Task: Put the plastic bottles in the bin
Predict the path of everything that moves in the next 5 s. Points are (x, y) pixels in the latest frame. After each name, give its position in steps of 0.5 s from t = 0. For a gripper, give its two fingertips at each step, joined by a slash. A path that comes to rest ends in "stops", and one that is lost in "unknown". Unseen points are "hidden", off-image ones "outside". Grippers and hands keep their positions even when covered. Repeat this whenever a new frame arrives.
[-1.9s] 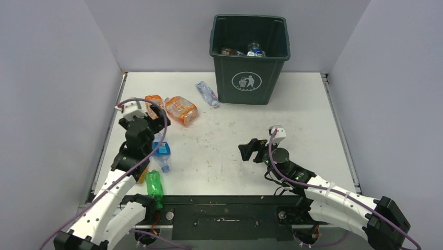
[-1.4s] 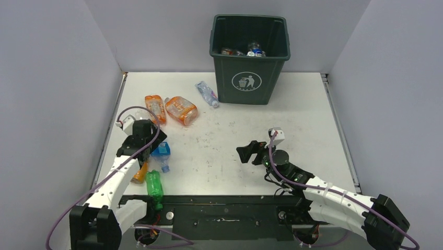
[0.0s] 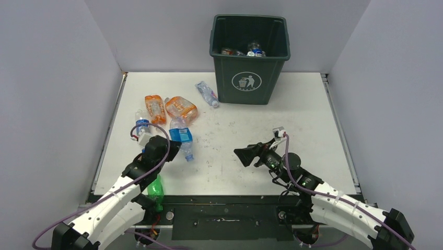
crushed clear bottle with light blue label: (182, 138) (195, 132) (201, 130) (203, 129) (226, 124) (225, 139) (223, 142) (215, 139) (214, 137) (217, 130) (220, 139)
robot's left gripper: (179, 144)/(180, 143) (196, 140)/(197, 139) (199, 138)/(200, 138) (201, 142)/(203, 137) (179, 115)/(200, 123) (197, 124)/(208, 146) (211, 129)/(212, 149) (225, 141)/(225, 149) (223, 142)/(223, 144) (219, 125)/(220, 127) (228, 139)/(228, 141)
robot's right gripper: (235, 150)/(248, 146) (211, 161)/(220, 154) (203, 155)/(211, 150) (205, 154)/(209, 152) (229, 153)/(234, 149) (235, 164)/(240, 160) (234, 167)/(239, 162) (227, 167)/(231, 162) (224, 165)/(236, 152) (243, 137)/(257, 119) (217, 130)/(232, 115)

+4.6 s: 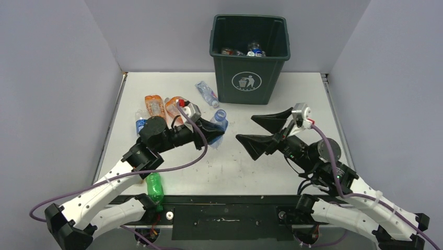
crushed clear bottle with light blue label: (217, 128) (221, 142) (222, 137) (237, 106) (267, 41) (269, 24) (260, 35) hidden hidden (258, 53) (258, 53)
robot's left gripper: (223, 128)/(224, 130) (228, 140)/(228, 142) (221, 134)/(226, 148) (199, 118)/(213, 133) (176, 112)/(196, 118) (175, 112)/(196, 117) (176, 112)/(197, 118) (177, 112)/(198, 118) (162, 115)/(185, 115) (142, 130)/(163, 120) (131, 152)/(148, 138)
robot's right gripper: (236, 134)/(250, 116) (216, 127)/(229, 115) (214, 123)/(219, 117) (236, 86)/(245, 81) (294, 10)/(302, 14) (282, 3)/(289, 7) (264, 17)/(278, 22) (256, 8)/(275, 15) (231, 49)/(250, 48) (220, 127)/(235, 124) (206, 150)/(220, 145)

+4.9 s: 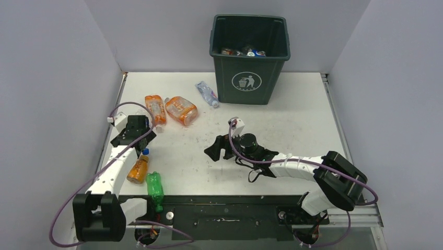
clear Pepsi bottle with blue cap: (143, 130) (143, 130) (142, 130) (142, 129) (183, 136) (226, 143) (232, 154) (237, 166) (238, 163) (248, 137) (255, 120)
robot's left gripper: (130, 151)/(147, 137) (131, 148)/(147, 136) (139, 148)/(150, 141) (145, 145)/(151, 141) (177, 131)/(185, 131) (203, 149)/(207, 158) (207, 145)/(206, 152) (221, 149)/(217, 155) (224, 145)/(217, 156) (212, 125)/(226, 149) (231, 136)/(239, 154)
robot's right gripper: (206, 150)/(219, 144) (212, 149)/(226, 142) (214, 149)/(228, 142) (214, 148)/(228, 141) (213, 134)/(228, 125) (239, 122)/(255, 114) (236, 157)/(245, 146) (224, 175)/(231, 163) (221, 169)/(225, 164) (237, 134)/(243, 127) (242, 122)/(247, 116)

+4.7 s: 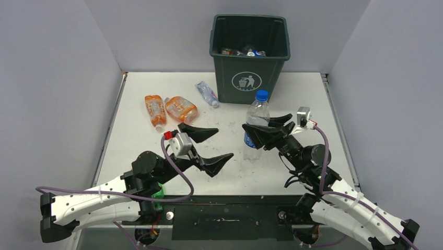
clear Pepsi bottle with blue cap: (257, 120) (253, 120) (249, 122) (247, 125) (239, 124) (226, 122) (227, 132) (226, 130) (226, 127) (238, 95) (265, 21)
robot's left gripper: (219, 129)/(233, 152) (237, 137)/(243, 156) (239, 134)/(247, 153) (249, 144)/(252, 161) (249, 147)/(251, 160) (225, 128)/(233, 143) (219, 135)/(227, 149) (217, 134)/(225, 148) (216, 135)/(225, 149) (204, 124)/(222, 144) (197, 121)/(218, 138)
robot's right gripper: (243, 123)/(249, 117) (240, 123)/(244, 116) (238, 126)/(240, 119) (236, 128)/(235, 121) (234, 136)/(234, 120) (253, 128)/(263, 105) (231, 111)/(245, 97) (232, 108)/(241, 98) (232, 108)/(236, 103) (253, 70)/(260, 68) outside/(298, 1)

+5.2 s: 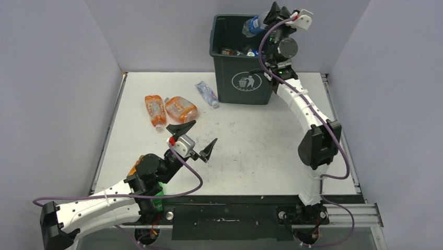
clear Pepsi bottle with blue cap: (257, 24) (244, 30) (232, 43) stops
green plastic bottle: (155, 189) (155, 189) (155, 189) (155, 189) (155, 189) (155, 189) (154, 191) (155, 192) (165, 189) (183, 178) (203, 159)
robot's left gripper: (196, 120)/(217, 137) (195, 120)/(216, 137) (193, 118)/(214, 134) (173, 115)/(197, 121) (132, 120)/(156, 112) (131, 135)/(152, 124) (125, 134)/(146, 125) (124, 134)/(145, 125) (124, 134)/(145, 125) (131, 132)/(152, 125) (196, 129)/(208, 137)
robot's right gripper: (276, 3)/(283, 6) (259, 5)/(270, 9) (249, 0)/(269, 8) (217, 76)/(237, 70) (206, 137)/(221, 131) (161, 176)/(175, 168) (151, 183)/(166, 175) (148, 189)/(164, 178) (151, 190)/(163, 181) (187, 166)/(198, 162) (225, 126)/(232, 122)

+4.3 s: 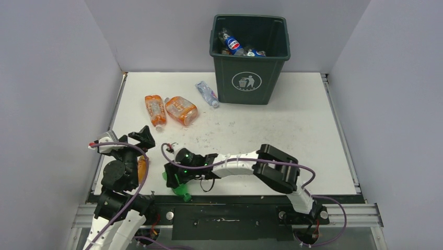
green plastic bottle: (176, 184) (196, 165) (216, 146) (236, 127) (231, 135) (226, 142) (226, 159) (227, 162) (230, 162) (230, 161) (246, 141)
robot's left gripper: (126, 134)/(147, 125) (176, 124)/(192, 126) (221, 139)/(228, 153) (229, 141)/(235, 155) (231, 144)/(233, 148) (210, 136)/(213, 143) (212, 151)/(209, 156) (213, 145)/(209, 148) (217, 147)/(213, 149) (217, 147)/(212, 149) (211, 132)/(209, 149)
robot's right gripper: (169, 184)/(178, 177) (215, 127)/(225, 123) (233, 123)/(237, 120) (233, 122)/(237, 118) (231, 124)/(236, 118) (249, 118)/(265, 105) (225, 150)/(238, 132) (222, 165)/(231, 146) (215, 163)/(226, 145) (213, 163)/(220, 151) (230, 140)/(241, 131)

